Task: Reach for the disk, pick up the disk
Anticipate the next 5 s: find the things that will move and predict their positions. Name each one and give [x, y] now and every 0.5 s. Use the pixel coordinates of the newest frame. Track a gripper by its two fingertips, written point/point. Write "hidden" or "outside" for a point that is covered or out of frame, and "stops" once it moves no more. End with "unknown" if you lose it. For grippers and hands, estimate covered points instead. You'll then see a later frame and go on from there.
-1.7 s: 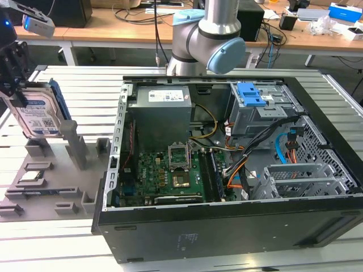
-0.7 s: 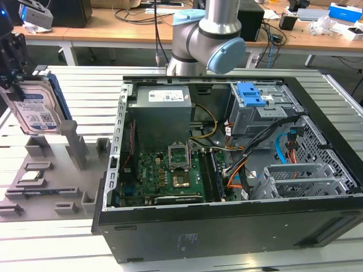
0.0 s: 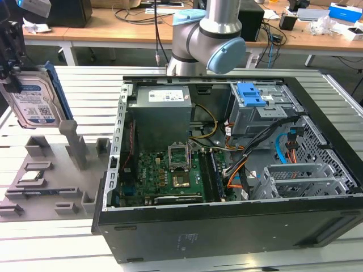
hard disk in blue caddy: [34, 97] [33, 95] [33, 94] [32, 92] [32, 90] [31, 87] [29, 83] [28, 80] [27, 77] [26, 74] [24, 70]
gripper: [16, 85]/[9, 93] [15, 83]/[8, 91] [14, 81]/[7, 90] [14, 80]/[7, 88] [12, 76]/[5, 84] [11, 73]/[4, 81] [9, 69]/[2, 77] [8, 66]/[0, 74] [7, 63]/outside [5, 60]/outside [4, 56]/outside

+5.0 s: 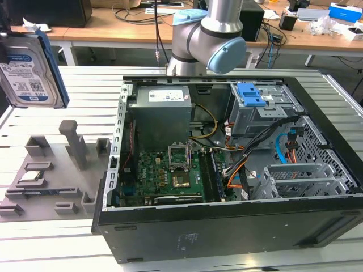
hard disk in blue caddy: [24, 70] [23, 67] [22, 63] [21, 60] [20, 56] [18, 52] [16, 48] [14, 44] [13, 40] [12, 37] [16, 36]
gripper: [4, 56]/outside [1, 51]/outside outside outside outside outside outside outside outside stops

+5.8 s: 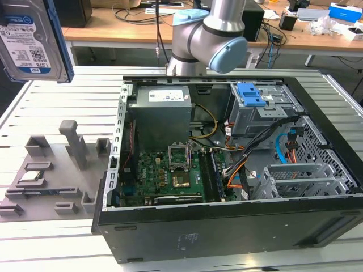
hard disk in blue caddy: [26, 37] [41, 37] [57, 37] [69, 38] [80, 38] [91, 38] [100, 38] [112, 38] [126, 39] [143, 39] [153, 40]
gripper: [2, 18]/outside [17, 18]/[8, 25] [35, 19]/[28, 26] [49, 19]/[42, 26] [59, 19]/[53, 26] [73, 20]/[67, 26] [84, 20]/[79, 27] [96, 20]/[92, 27] [109, 21]/[106, 27] [128, 21]/[125, 28] [139, 21]/[137, 28]

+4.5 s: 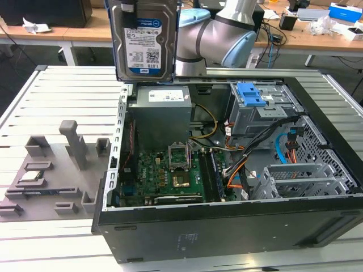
hard disk in blue caddy: [143, 39] [153, 40] [167, 40] [181, 40] [192, 40] [202, 41] [213, 41] [225, 41] [235, 41] [243, 41] [244, 41]
gripper: [128, 21]/[125, 28] [139, 21]/[137, 28] [151, 22]/[150, 28] [165, 22]/[165, 29] [175, 22]/[175, 29] [187, 23]/[188, 29] [201, 23]/[202, 30] [214, 24]/[216, 30] [227, 24]/[230, 30] [232, 24]/[235, 31] [232, 24]/[235, 31]

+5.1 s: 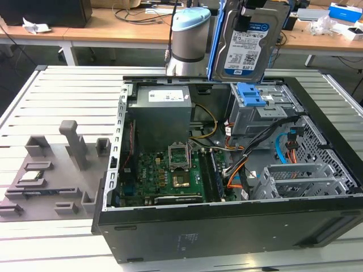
hard disk in blue caddy: [244, 41] [245, 42] [246, 44] [247, 46] [248, 47] [250, 49] [251, 51] [252, 53] [254, 56] [258, 63] [261, 73]
gripper: [232, 24]/[236, 31] [233, 24]/[236, 31] [234, 26]/[237, 33] [235, 28]/[238, 35] [236, 29]/[239, 36] [237, 31]/[240, 39] [238, 33]/[241, 40] [239, 35]/[243, 42] [241, 39]/[245, 47] [244, 44]/[248, 53] [247, 53]/[251, 63]

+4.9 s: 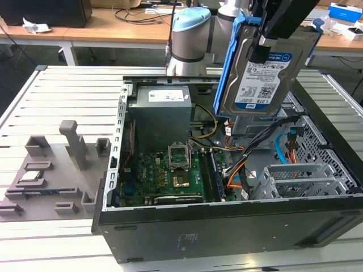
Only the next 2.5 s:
hard disk in blue caddy: [261, 71] [265, 79] [269, 88] [273, 94] [277, 100] [280, 104]
gripper: [246, 52]/[251, 62] [249, 58]/[254, 68] [254, 67]/[259, 79] [257, 73]/[263, 86] [260, 79]/[267, 92] [264, 85]/[271, 100]

